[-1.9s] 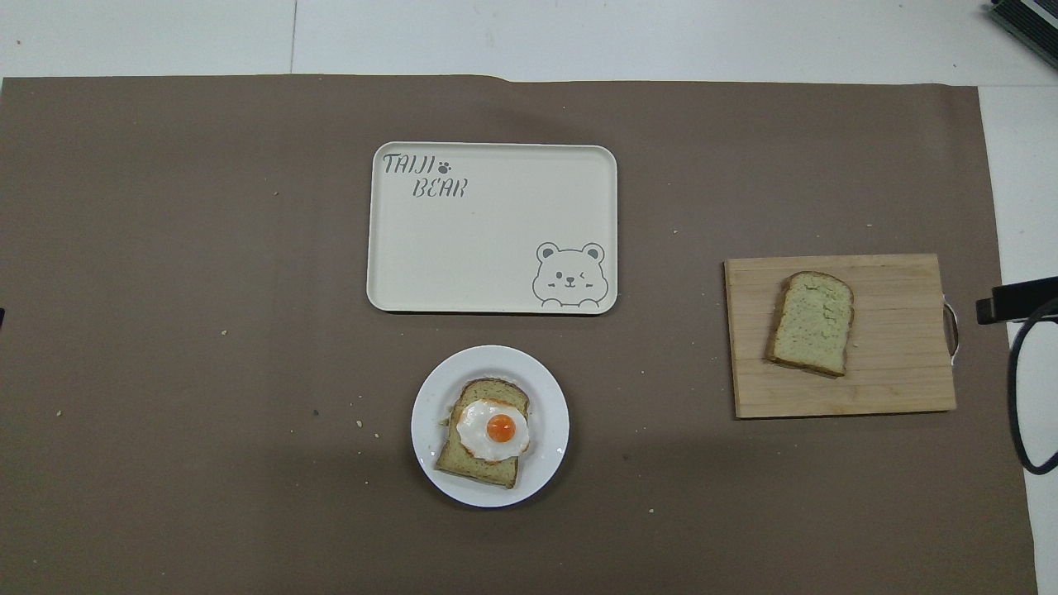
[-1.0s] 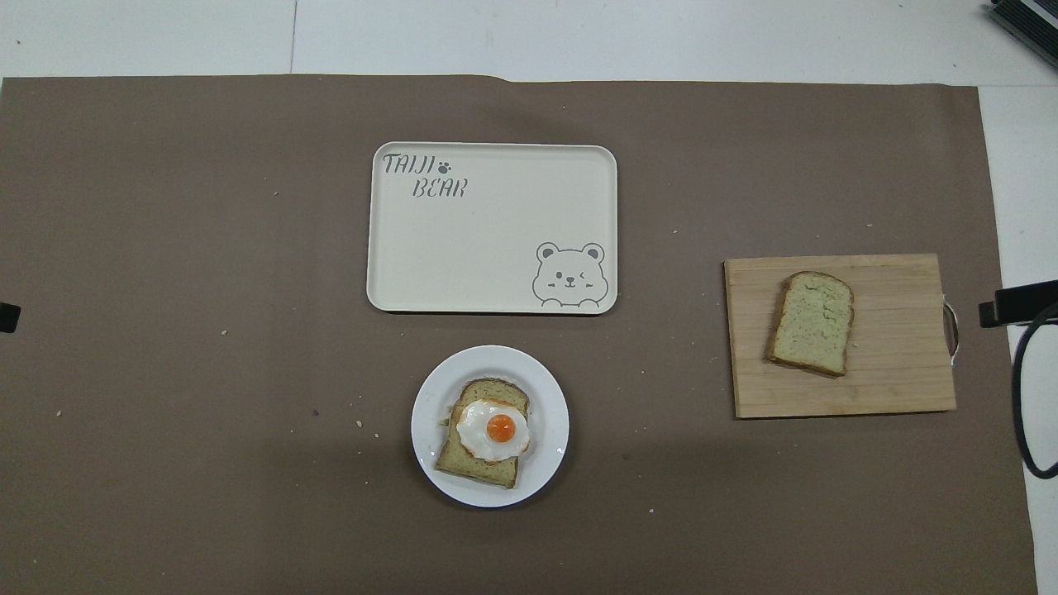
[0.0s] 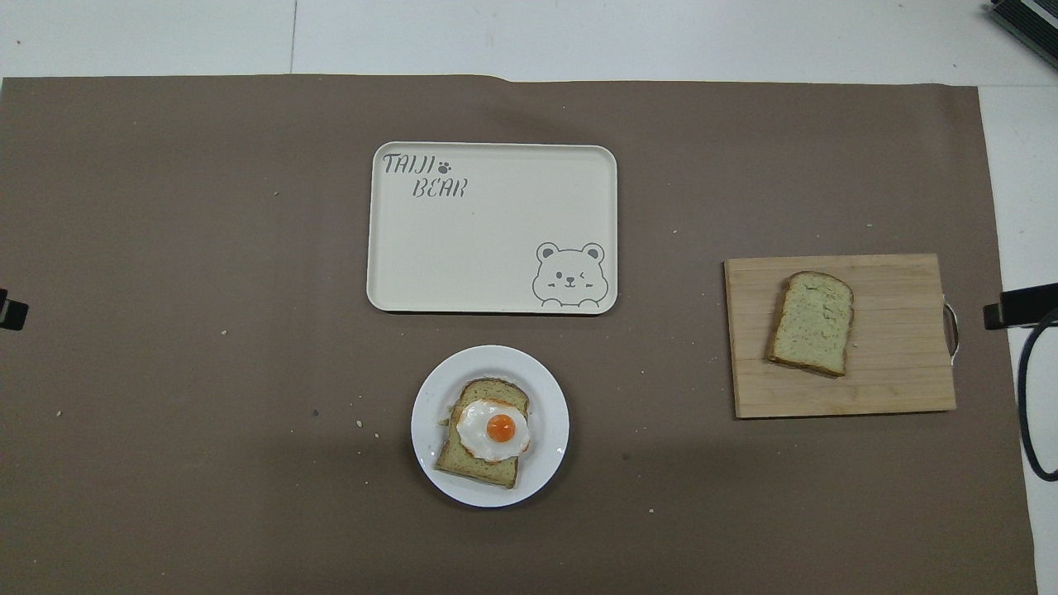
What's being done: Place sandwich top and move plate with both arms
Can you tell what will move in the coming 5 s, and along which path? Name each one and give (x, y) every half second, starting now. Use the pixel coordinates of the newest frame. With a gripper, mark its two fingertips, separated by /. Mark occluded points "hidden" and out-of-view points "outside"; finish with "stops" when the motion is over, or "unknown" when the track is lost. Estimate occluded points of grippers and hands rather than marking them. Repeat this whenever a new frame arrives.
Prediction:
robot's right gripper: outside/(993, 317) outside/(991, 303) outside/(979, 275) (980, 262)/(907, 257) (943, 262)/(876, 257) (914, 279)/(852, 271) (902, 290)/(841, 282) (869, 311)/(815, 298) (865, 318)/(813, 304) (850, 317)/(818, 308) (844, 314)/(833, 310)

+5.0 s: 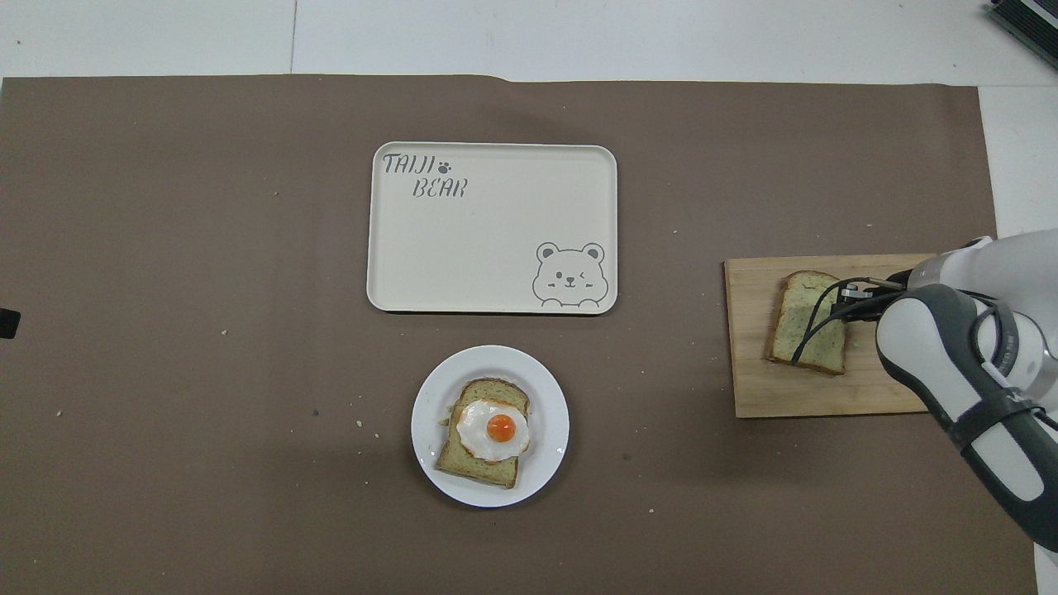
plain bread slice: (810, 322) (802, 307) (813, 301) (784, 303) (704, 310) (598, 342) (538, 380) (506, 405) (485, 422) (480, 426) (489, 422)
robot's right gripper: (844, 314)/(833, 310) (837, 296)/(832, 295) (853, 284)/(847, 283) (824, 287)/(819, 287) (744, 292)/(739, 293) (637, 326)/(631, 326) (563, 370)/(557, 370) (534, 397)/(528, 397) (509, 407)/(503, 407) (524, 407)/(512, 408) (588, 361)/(531, 372)

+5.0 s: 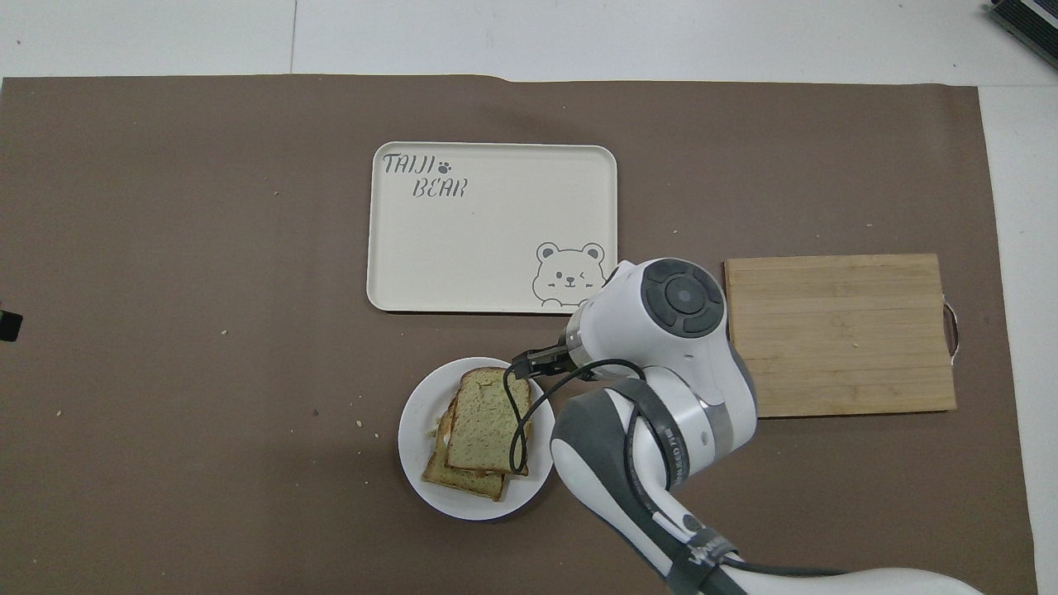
robot's right gripper: (591, 358)/(533, 370) (707, 302)/(641, 309) (791, 268)/(719, 271) (835, 277)/(751, 274) (918, 292)/(825, 275) outside/(981, 287) outside/(983, 326) (1048, 332)/(951, 328) stops

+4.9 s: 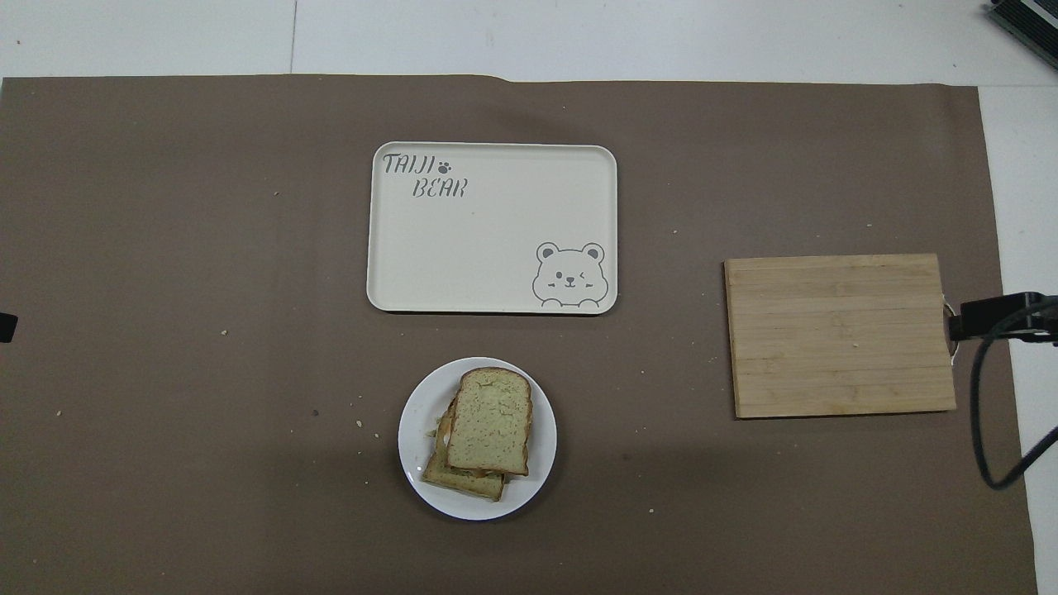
plain bread slice: (489, 421) (489, 421) (489, 421) (489, 421) (489, 421) (489, 421) (489, 421) (490, 421) (495, 418) (476, 395) (463, 347)
round white plate: (478, 438) (478, 438) (478, 438) (478, 438) (478, 438) (478, 438) (478, 438) (478, 438) (480, 438) (463, 415) (452, 370)
bread slice with egg topping: (469, 446) (469, 446) (469, 446) (469, 446) (469, 446) (469, 446) (469, 446) (470, 447) (473, 447) (457, 423) (448, 378)
robot's left gripper: (1, 328)/outside (0, 332)/outside (3, 342)/outside (148, 355)/(77, 346) (303, 383)/(244, 373) (374, 403)/(333, 397) (398, 411)/(374, 409) (418, 416)/(400, 414) (418, 429)/(417, 429) (400, 411)/(400, 411) (375, 324)/(375, 324)

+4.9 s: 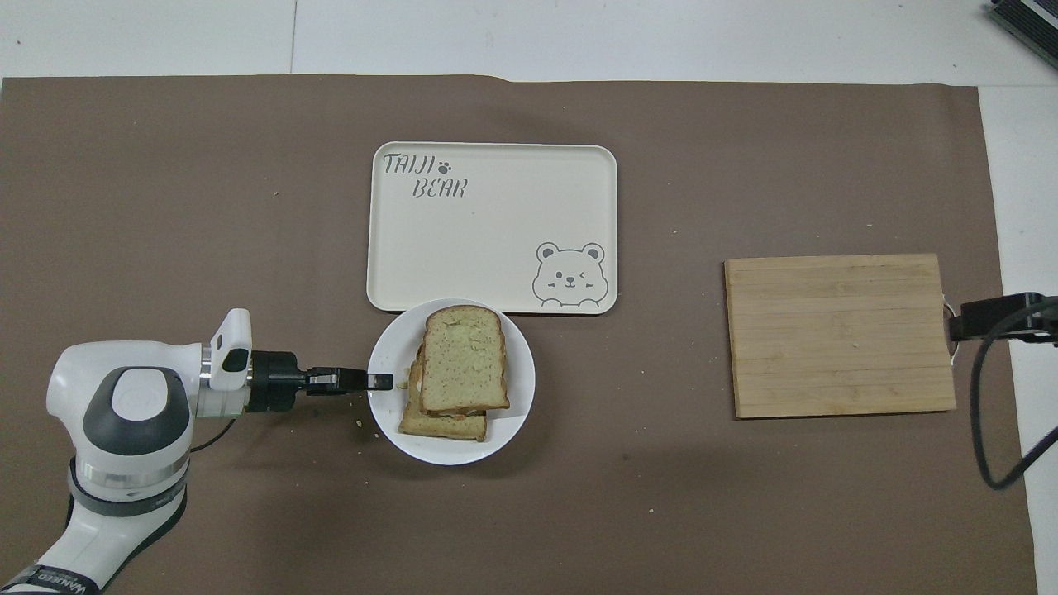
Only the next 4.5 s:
plain bread slice: (463, 359) (468, 255) (477, 188) (491, 195) stops
round white plate: (451, 382) (458, 278) (467, 212) (476, 220) stops
bread slice with egg topping: (446, 390) (457, 286) (468, 219) (478, 227) stops
robot's left gripper: (375, 337)/(375, 337) (384, 247)/(383, 248) (415, 230)/(415, 230) (430, 230)/(422, 240) (412, 219)/(387, 236) (295, 218)/(240, 213) (151, 253)/(72, 229) (44, 315)/outside (35, 331)/outside (39, 330)/outside

